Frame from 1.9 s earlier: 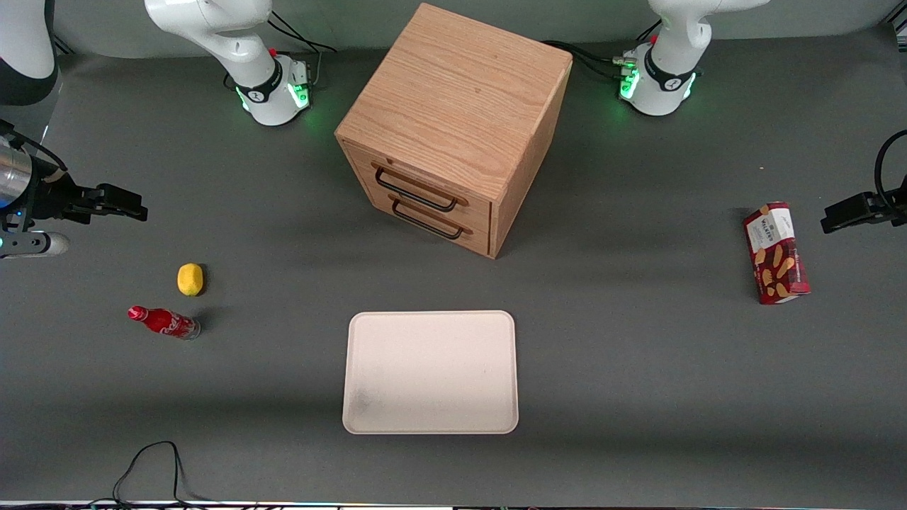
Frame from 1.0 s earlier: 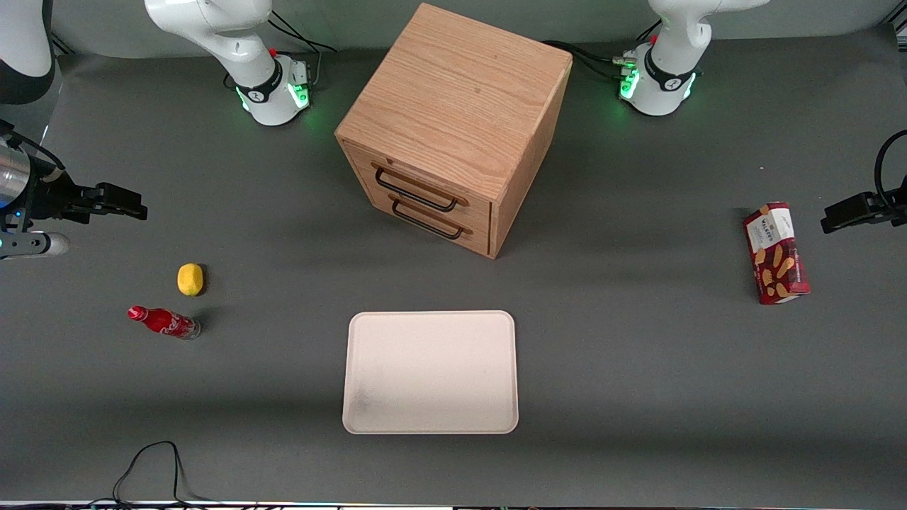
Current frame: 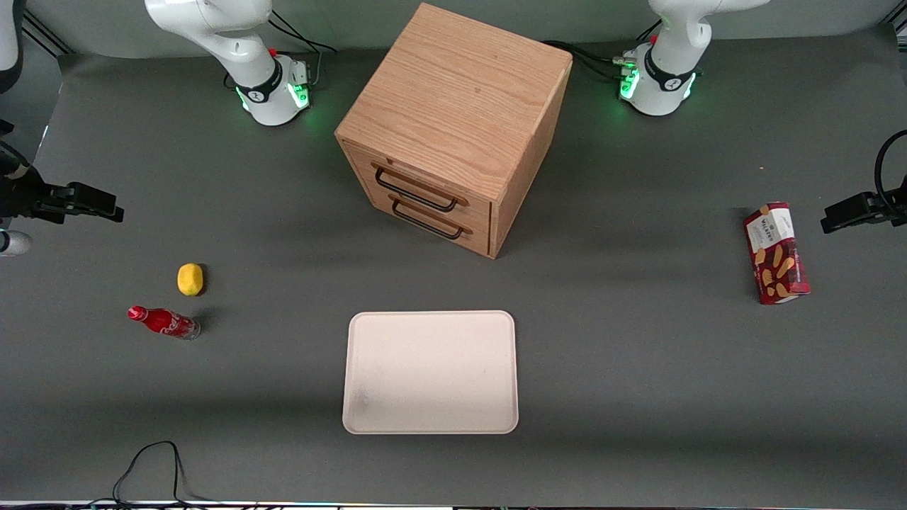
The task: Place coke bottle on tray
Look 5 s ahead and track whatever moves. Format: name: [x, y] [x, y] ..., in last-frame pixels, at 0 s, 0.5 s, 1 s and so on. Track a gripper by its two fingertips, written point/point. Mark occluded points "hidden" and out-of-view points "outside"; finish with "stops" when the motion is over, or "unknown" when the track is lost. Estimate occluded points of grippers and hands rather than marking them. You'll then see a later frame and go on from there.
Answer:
red coke bottle: [166, 323] [166, 323] [166, 323] [166, 323] [166, 323] [166, 323] [166, 323] [166, 323] [166, 323] [158, 318] [138, 303]
gripper: [66, 218]/[119, 217] [29, 251]/[86, 246] [7, 267]/[66, 261] [12, 273]/[66, 265] [69, 298]/[116, 290] [97, 304]/[142, 296] [114, 311]/[156, 302] [120, 315]/[161, 306] [135, 315]/[157, 310] [140, 315]/[154, 312] [110, 299]/[125, 295]

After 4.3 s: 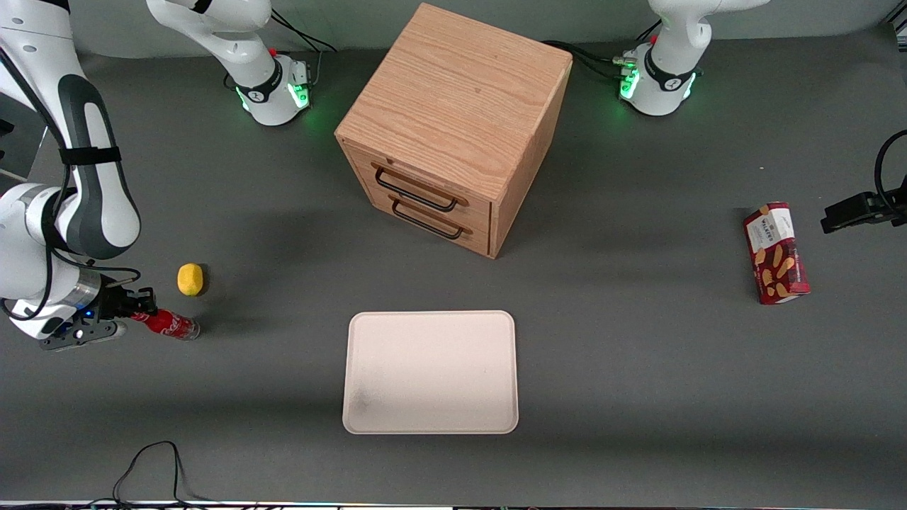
red coke bottle: [166, 323] [146, 309] [125, 294] [105, 280] [187, 330] [267, 377] [301, 393] [321, 396] [341, 400] [356, 403] [362, 405]
gripper: [140, 315]/[154, 312] [131, 311]/[146, 308] [69, 274]/[86, 270] [62, 268]/[80, 266] [167, 319]/[184, 321] [240, 366]/[255, 370] [289, 385]/[303, 390] [323, 389]/[336, 394] [330, 388]/[344, 392] [335, 386]/[350, 390] [319, 386]/[355, 395]

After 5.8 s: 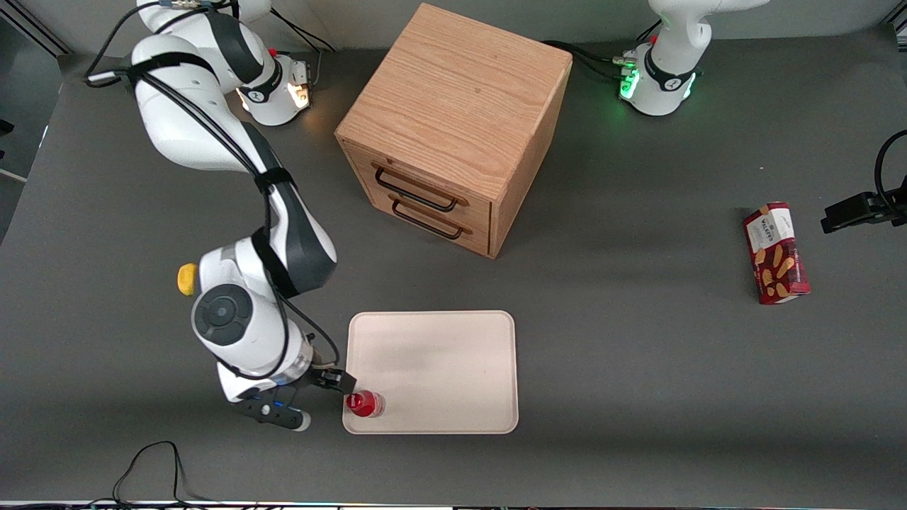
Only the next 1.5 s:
gripper: [302, 377]/[344, 389] [232, 337]/[278, 350] [134, 267]/[182, 270] [93, 203]/[144, 201]

